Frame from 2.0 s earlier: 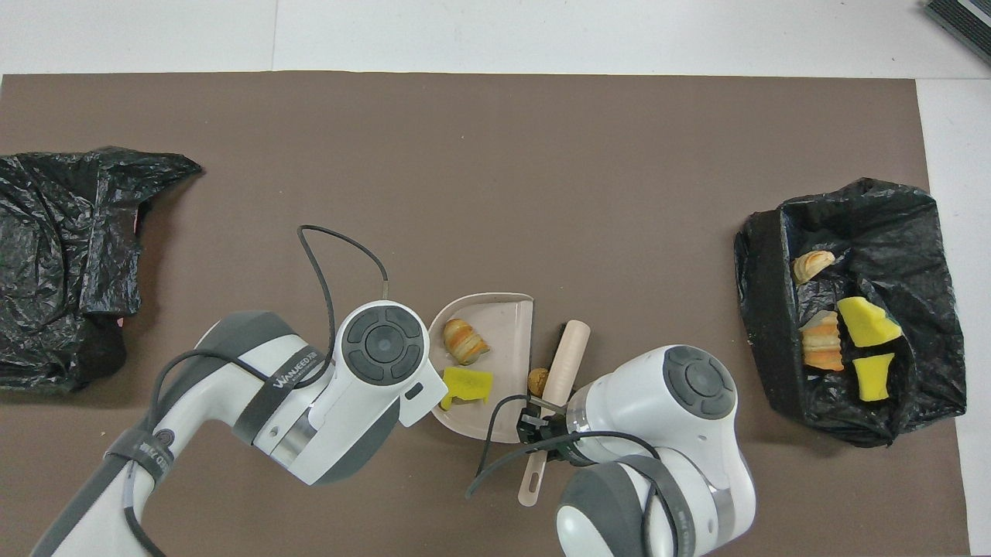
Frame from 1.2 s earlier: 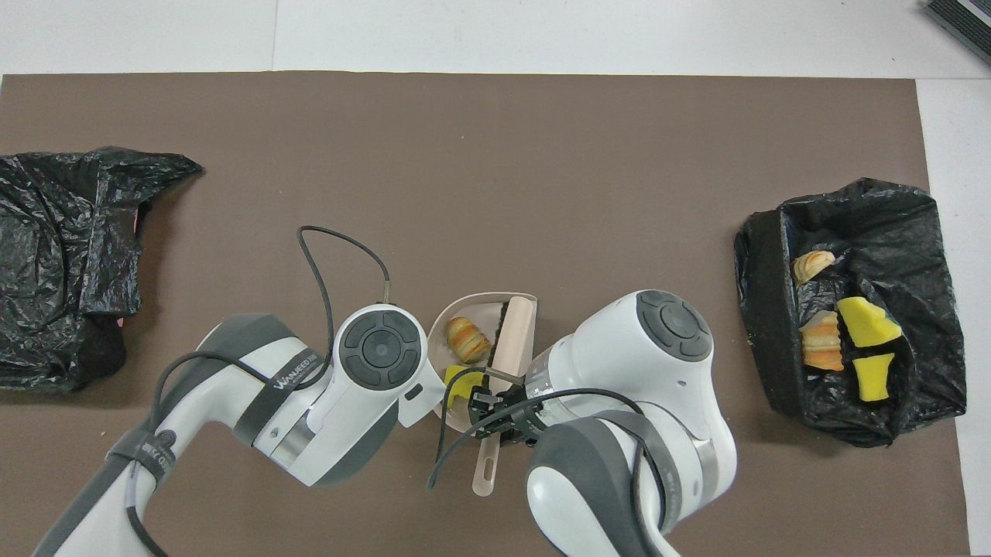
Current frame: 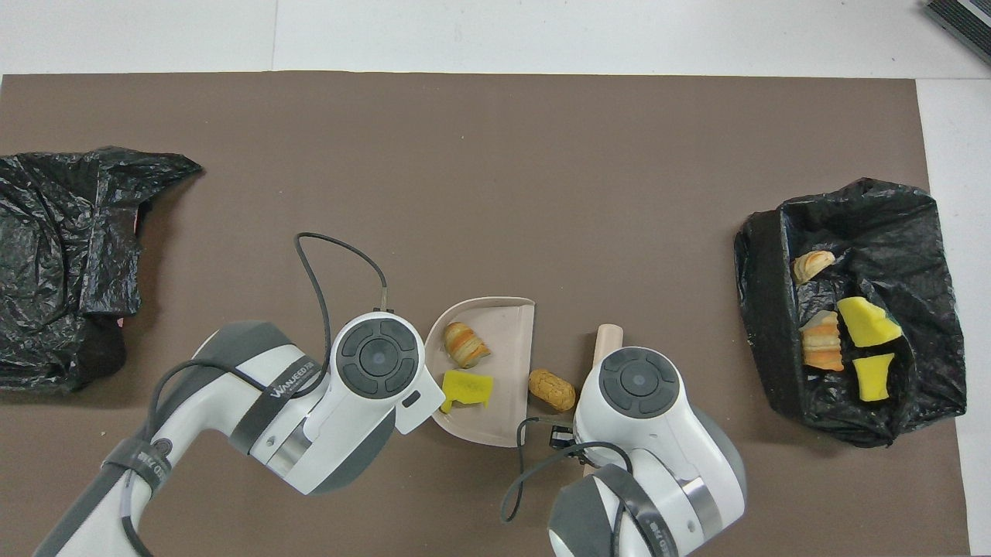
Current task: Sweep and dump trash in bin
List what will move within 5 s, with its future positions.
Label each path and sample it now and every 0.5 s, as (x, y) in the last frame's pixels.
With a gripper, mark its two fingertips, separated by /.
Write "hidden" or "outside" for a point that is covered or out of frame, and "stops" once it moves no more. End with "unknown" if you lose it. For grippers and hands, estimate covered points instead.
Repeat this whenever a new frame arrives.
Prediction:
beige dustpan: (471, 371) (471, 371) (461, 354) (436, 310) (389, 256) (304, 222) (168, 217) (50, 246) (0, 255) hidden hidden
beige hand brush: (598, 412) (534, 413) (517, 402) (532, 393) (527, 423) (503, 465) (466, 484) (461, 479) stops
striped toy croissant: (465, 344) (465, 344) (458, 328) (428, 292) (375, 241) (296, 203) (172, 199) (53, 224) hidden hidden (25, 240)
yellow sponge scrap: (465, 390) (462, 390) (448, 372) (426, 335) (373, 284) (288, 254) (154, 253) (34, 280) hidden hidden hidden
brown toy nugget: (553, 390) (505, 387) (479, 366) (463, 325) (414, 271) (332, 242) (199, 243) (84, 268) hidden hidden (36, 299)
robot's left gripper: (376, 367)/(379, 347) (376, 368)/(378, 349) (376, 364)/(375, 345) (352, 342)/(348, 323) (297, 291)/(293, 272) (196, 258)/(193, 236) (59, 251)/(57, 228) outside outside outside outside
robot's right gripper: (601, 461)/(585, 457) (548, 463)/(532, 463) (526, 448)/(511, 449) (549, 441)/(533, 442) (547, 470)/(529, 473) (517, 520)/(499, 520) (475, 543)/(458, 543) (470, 536)/(454, 536) (469, 532)/(439, 533) (495, 468)/(457, 465) (579, 365)/(516, 350)

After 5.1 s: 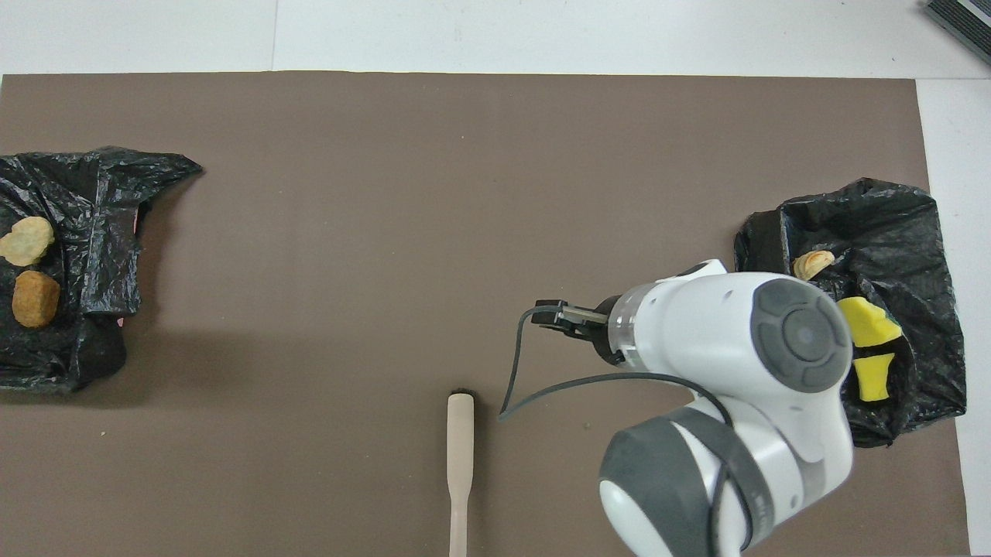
beige dustpan: hidden hidden (16, 251) (100, 247) (219, 242) (324, 237) (393, 236) (462, 235) (480, 251) stops
robot's left gripper: outside outside outside outside (116, 305)/(98, 286) (273, 329)/(251, 318) (397, 323)/(375, 317) (458, 317)/(438, 314) (475, 307)/(432, 305) (402, 249)/(340, 256) (271, 227)/(204, 229)
robot's right gripper: (608, 339)/(546, 320) (723, 283)/(648, 277) (813, 248)/(730, 238) (846, 246)/(763, 232) (883, 249)/(799, 230) (910, 286)/(823, 264) (923, 292)/(835, 271) (942, 290)/(850, 275) (941, 289)/(847, 278) (919, 280)/(829, 270) (927, 276)/(836, 271)

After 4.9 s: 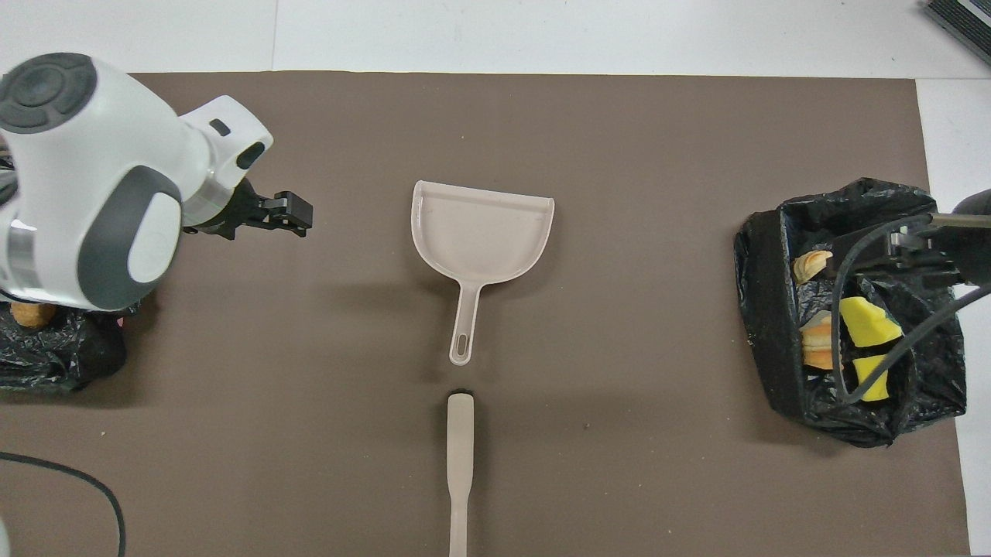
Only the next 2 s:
robot's left gripper: (296, 227)/(230, 231) (185, 228)/(112, 230) (157, 243)/(80, 243) (127, 266)/(43, 265) (126, 271)/(41, 270)

